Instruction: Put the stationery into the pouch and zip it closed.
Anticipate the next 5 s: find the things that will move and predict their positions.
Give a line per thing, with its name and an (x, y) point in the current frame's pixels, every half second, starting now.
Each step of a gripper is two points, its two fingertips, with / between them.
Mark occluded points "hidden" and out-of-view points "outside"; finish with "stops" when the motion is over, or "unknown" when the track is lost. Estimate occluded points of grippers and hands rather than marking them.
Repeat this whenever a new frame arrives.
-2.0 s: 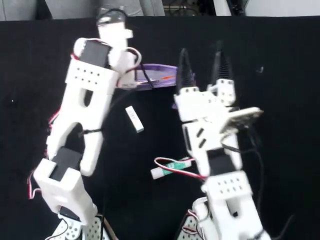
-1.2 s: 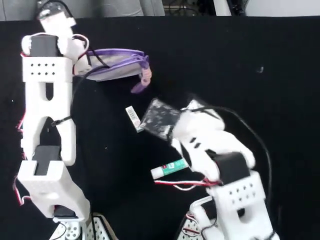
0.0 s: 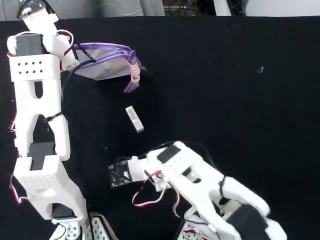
translucent purple zip pouch: (99, 61) (99, 61) (104, 62) (112, 64) (116, 64) (117, 64) (117, 63) (105, 61) (89, 59) (70, 57) (59, 54)
green and white glue stick: hidden hidden hidden (135, 72) (134, 62) (132, 59) (130, 56) (107, 58) (86, 64) (69, 67) (58, 65)
orange-capped pen: (107, 68) (107, 68) (109, 68) hidden hidden hidden hidden hidden (93, 67) (78, 67) (67, 64)
left gripper: (71, 61)/(74, 62) (71, 61)/(74, 62) (76, 62)/(79, 64) (85, 65)/(88, 66) (91, 66)/(94, 67) (92, 66)/(94, 67) (92, 66)/(94, 67) (77, 63)/(79, 64) (60, 59)/(63, 61) (42, 57)/(45, 58) (32, 57)/(34, 59)
right gripper: (164, 176)/(161, 163) (158, 156)/(155, 145) (137, 106)/(141, 93) (121, 70)/(132, 58) (123, 57)/(139, 46) (121, 53)/(142, 40) (119, 48)/(144, 33) (133, 36)/(163, 23) (148, 37)/(179, 25) (137, 76)/(164, 64) (127, 108)/(149, 97)

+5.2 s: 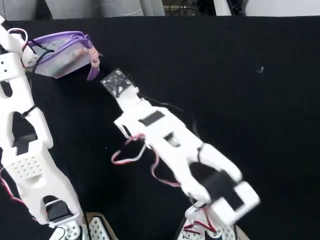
translucent purple zip pouch: (59, 55) (59, 55) (59, 55) (59, 55) (67, 54) (99, 54) (133, 68) (138, 76) (137, 77) (134, 77) (133, 77)
green and white glue stick: (58, 65) (58, 65) (58, 65) (58, 65) (65, 61) (96, 59) (131, 71) (136, 81) (134, 82) (131, 83) (130, 83)
white rectangular eraser: hidden (134, 119) (140, 120) (143, 121) (148, 114) (174, 82) hidden (186, 30) (176, 20) (170, 33) (160, 35)
orange-capped pen: (67, 64) (67, 64) (67, 64) (67, 64) (73, 61) (102, 60) (134, 73) (140, 84) (139, 86) (135, 86) (134, 86)
left gripper: (31, 58)/(34, 59) (31, 58)/(34, 59) (31, 58)/(34, 59) (31, 58)/(34, 59) (41, 57)/(43, 58) (72, 54)/(75, 56) (104, 65)/(107, 66) (109, 73)/(111, 75) (108, 76)/(110, 77) (105, 76)/(107, 77) (104, 76)/(106, 77)
right gripper: (125, 115)/(145, 104) (128, 119)/(143, 110) (135, 119)/(143, 115) (138, 119)/(146, 115) (142, 112)/(150, 108) (168, 77)/(177, 75) (189, 37)/(201, 35) (183, 18)/(197, 14) (167, 12)/(184, 7) (161, 29)/(178, 24) (152, 31)/(169, 26)

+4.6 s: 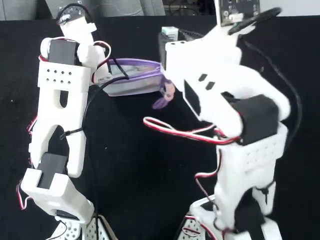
translucent purple zip pouch: (133, 77) (133, 77) (133, 77) (130, 76) (121, 73) (113, 71) (113, 71) (113, 71) (113, 70) (110, 59) (136, 49)
green and white glue stick: (130, 83) (130, 83) (130, 83) (127, 82) (118, 80) (111, 79) (111, 79) (111, 79) (110, 77) (105, 71) (139, 43)
white rectangular eraser: (170, 37) (158, 34) (135, 53) (132, 65) (122, 66) (114, 67) (114, 67) (114, 67) (114, 65) (111, 64) hidden
orange-capped pen: (134, 86) (134, 86) (134, 86) (131, 85) (122, 83) (115, 82) (115, 82) (115, 82) (116, 81) (114, 76) (136, 54)
pale yellow pen: hidden hidden hidden hidden hidden hidden hidden hidden (115, 81) (113, 74) (138, 50)
left gripper: (104, 76)/(106, 77) (104, 76)/(106, 77) (104, 76)/(107, 77) (101, 75)/(103, 76) (91, 72)/(94, 74) (83, 70)/(86, 71) (83, 70)/(86, 71) (83, 70)/(86, 71) (89, 58)/(91, 57) (93, 32)/(95, 29) (136, 21)/(139, 18)
right gripper: (160, 34)/(177, 29) (150, 30)/(166, 25) (128, 51)/(142, 45) (132, 64)/(146, 55) (139, 68)/(161, 54) (145, 73)/(170, 56) (140, 85)/(161, 74) (146, 82)/(153, 78) (150, 72)/(156, 68) (153, 64)/(160, 61) (159, 73)/(166, 69)

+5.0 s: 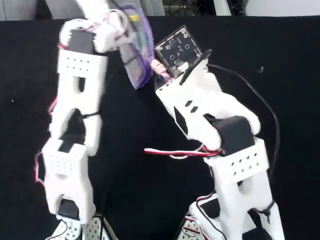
translucent purple zip pouch: (136, 49) (167, 71) (178, 74) (179, 73) (173, 75) (147, 75) (136, 77) (140, 83) (129, 103) (131, 96) (131, 90)
green and white glue stick: (139, 43) (167, 62) hidden hidden hidden (157, 83) (152, 89) (152, 91) (134, 92) (137, 86) (137, 79)
white rectangular eraser: hidden hidden hidden hidden hidden hidden hidden hidden (146, 96) (148, 87) (148, 82)
orange-capped pen: (136, 54) (159, 67) hidden hidden hidden (157, 73) (147, 76) (150, 79) (119, 89) (118, 88) (117, 83)
pale yellow pen: (138, 50) (162, 63) hidden hidden hidden (158, 76) (150, 82) (152, 85) (127, 90) (127, 86) (127, 80)
white pen: hidden hidden hidden hidden hidden (154, 70) (142, 76) (145, 76) (124, 90) (124, 85) (123, 81)
left gripper: (136, 21)/(139, 18) (180, 29)/(182, 23) (153, 33)/(157, 26) (128, 55)/(135, 45) (92, 72)/(98, 68) (52, 77)/(57, 71) (65, 93)/(69, 88) (68, 94)/(72, 88) (73, 94)/(77, 88) (81, 92)/(85, 86) (81, 98)/(87, 93)
right gripper: (159, 73)/(166, 69) (193, 85)/(198, 80) (194, 86)/(199, 83) (193, 87)/(199, 83) (179, 95)/(185, 91) (122, 116)/(127, 111) (118, 130)/(123, 125) (126, 143)/(131, 139) (126, 154)/(131, 149) (134, 131)/(139, 127) (131, 120)/(137, 115)

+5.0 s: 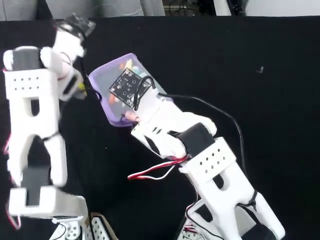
translucent purple zip pouch: (131, 90) (132, 86) (133, 82) (133, 82) (133, 82) (134, 81) (132, 78) (127, 76) (123, 77) (122, 79) (122, 80)
green and white glue stick: (137, 79) hidden hidden hidden hidden hidden hidden (125, 74) (120, 78) (117, 80) (118, 80)
white rectangular eraser: (148, 82) hidden hidden hidden hidden hidden hidden (131, 69) (127, 72) (125, 74) (125, 74)
orange-capped pen: (117, 83) (119, 81) (121, 78) (121, 78) (121, 77) (121, 76) (120, 77) (115, 83) (111, 88) (108, 90) (108, 90)
pale yellow pen: (127, 80) (129, 77) (130, 74) (130, 74) (130, 74) (131, 73) (129, 73) (120, 78) (115, 82) (113, 85) (113, 85)
white pen: (123, 81) (125, 78) (126, 76) (126, 76) (126, 76) (127, 75) (125, 76) (118, 81) (113, 86) (110, 89) (110, 88)
left gripper: (81, 98)/(87, 93) (86, 99)/(100, 103) (91, 100)/(113, 114) (103, 97)/(123, 111) (113, 96)/(130, 110) (119, 95)/(132, 107) (123, 89)/(133, 99) (121, 91)/(127, 99) (118, 94)/(123, 101) (116, 97)/(121, 103) (116, 97)/(122, 103)
right gripper: (131, 120)/(137, 115) (137, 110)/(142, 106) (142, 101)/(148, 96) (142, 101)/(148, 96) (142, 101)/(148, 96) (143, 101)/(148, 96) (148, 98)/(154, 93) (161, 91)/(166, 86) (168, 78)/(173, 73) (171, 60)/(177, 56) (178, 41)/(184, 36)

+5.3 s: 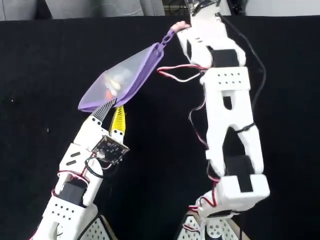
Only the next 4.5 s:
translucent purple zip pouch: (122, 79) (162, 72) (155, 78) (148, 84) stops
green and white glue stick: (118, 79) (145, 68) (135, 72) (129, 75) stops
white rectangular eraser: (126, 74) (153, 62) (144, 66) (138, 71) stops
orange-capped pen: (109, 90) (143, 82) (139, 87) (133, 91) stops
pale yellow pen: (114, 84) (150, 75) (144, 80) (137, 83) stops
white pen: (111, 88) (144, 78) (139, 82) (133, 86) stops
left gripper: (117, 97)/(122, 103) (113, 98)/(117, 101) (112, 102)/(114, 103) (112, 103)/(114, 104) (95, 100)/(98, 100) (86, 119)/(89, 120) (81, 144)/(84, 144) (65, 157)/(68, 157) (54, 163)/(57, 162) (54, 163)/(57, 162)
right gripper: (180, 31)/(186, 25) (202, 29)/(207, 25) (186, 48)/(192, 44) (170, 62)/(184, 55) (183, 63)/(200, 55) (190, 80)/(208, 73) (195, 102)/(213, 95) (199, 127)/(213, 122) (202, 144)/(211, 142) (202, 148)/(207, 146)

